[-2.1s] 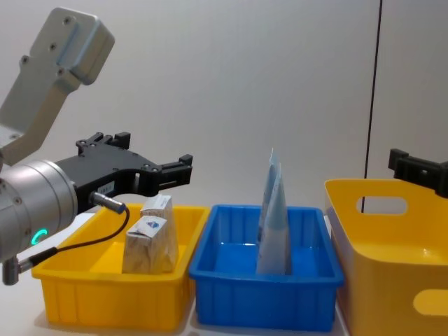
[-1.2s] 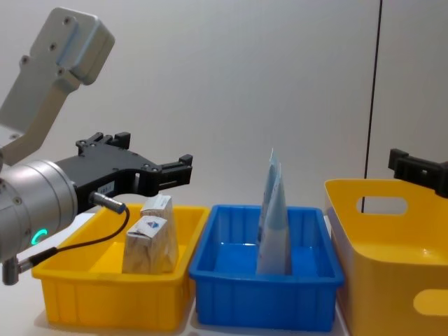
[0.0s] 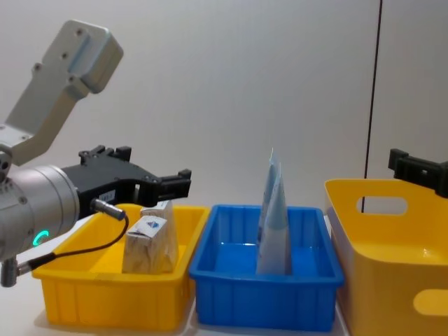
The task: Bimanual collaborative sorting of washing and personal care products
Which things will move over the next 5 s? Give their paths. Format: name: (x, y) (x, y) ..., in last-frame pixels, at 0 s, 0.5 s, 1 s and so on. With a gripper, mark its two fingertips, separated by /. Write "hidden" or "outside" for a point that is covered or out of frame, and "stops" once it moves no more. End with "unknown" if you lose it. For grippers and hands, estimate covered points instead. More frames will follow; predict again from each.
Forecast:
white leaf-patterned soap box with blue logo: (145, 255) (145, 255) (145, 255) (145, 255) (145, 255) (145, 255) (144, 255) (142, 255) (137, 254) (137, 248) (136, 221)
left gripper: (186, 179)/(125, 153) (170, 204)/(112, 178) (164, 220)/(106, 197) (165, 235)/(108, 213) (165, 250)/(110, 228) (163, 249)/(109, 228) (162, 248)/(110, 228) (158, 245)/(114, 229) (150, 242)/(120, 232) (149, 236)/(120, 227) (147, 206)/(118, 197)

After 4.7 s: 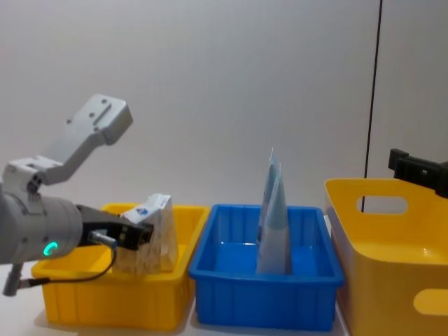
white leaf-patterned soap box with blue logo: (137, 245) (135, 206) (158, 170) (187, 137) (235, 115) (278, 105) (305, 99) (317, 97) (328, 98) (348, 102) (353, 105)
left gripper: (148, 232)/(119, 223) (146, 189)/(117, 180) (167, 152)/(138, 141) (194, 118)/(164, 105) (243, 94)/(213, 81) (286, 83)/(257, 69) (315, 78)/(285, 64) (327, 75)/(298, 61) (338, 76)/(310, 61) (357, 80)/(331, 62) (359, 82)/(337, 64)

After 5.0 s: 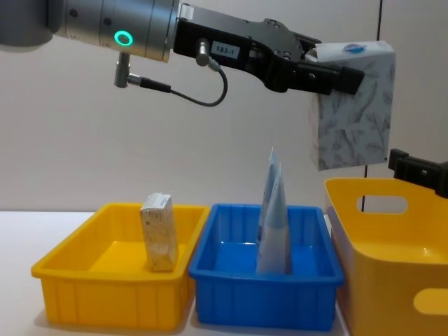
right gripper: (394, 159)/(447, 144) (394, 159)/(447, 144) (396, 158)/(447, 142) (401, 157)/(447, 139) (417, 156)/(447, 133) (403, 139)/(426, 113) (384, 131)/(403, 102) (358, 143)/(380, 110) (335, 154)/(359, 118) (325, 154)/(344, 127) (324, 151)/(337, 132)

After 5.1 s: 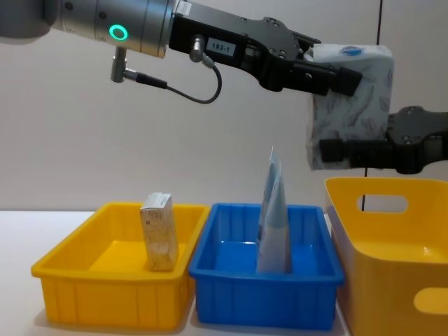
white leaf-patterned soap box with blue logo: (349, 107) (348, 104) (364, 106) (406, 116) (436, 109) (446, 101) hidden (447, 136) (446, 168) (445, 200) (442, 259)
left gripper: (357, 83)/(336, 64) (364, 90)/(333, 57) (353, 92)/(326, 52) (320, 83)/(292, 50) (301, 83)/(267, 56) (296, 97)/(255, 71) (286, 104)/(241, 80) (281, 105)/(233, 83) stops
right gripper: (323, 150)/(337, 133) (323, 147)/(335, 129) (337, 150)/(350, 132) (378, 157)/(390, 141) (411, 147)/(421, 134) (438, 136)/(444, 125) outside (445, 163)/(447, 155) (433, 177)/(447, 171) (421, 191)/(447, 187) (407, 197)/(447, 193)

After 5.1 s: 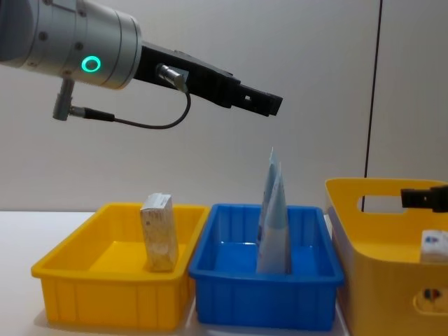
white leaf-patterned soap box with blue logo: (441, 272) (446, 273) (447, 291) (447, 298) stops
white and light blue tube: (275, 234) (275, 234) (275, 234) (275, 234) (275, 234) (275, 234) (275, 234) (275, 234) (275, 234) (278, 233) (286, 232)
right gripper: (405, 198)/(447, 194) (403, 199)/(446, 194) (365, 197)/(413, 190) (310, 204)/(356, 197) (275, 212)/(323, 202) (262, 213)/(313, 203) (249, 211)/(302, 200) (248, 210)/(299, 198) (252, 209)/(300, 196) (261, 207)/(294, 198) (272, 207)/(285, 200)

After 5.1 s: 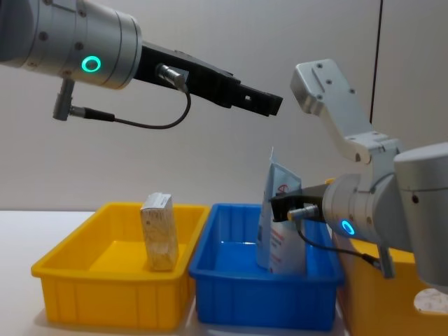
white and light blue tube: (288, 232) (300, 203) (313, 174) (338, 149) (365, 125) (393, 100) (388, 141) (377, 179) (373, 202) (375, 216) (376, 218)
right gripper: (274, 207)/(283, 201) (287, 175)/(297, 170) (301, 143)/(311, 139) (329, 116)/(339, 113) (360, 89)/(371, 88) (392, 63)/(402, 62) (380, 108)/(390, 107) (365, 149)/(375, 147) (350, 167)/(375, 163) (337, 174)/(385, 167) (327, 157)/(385, 148)

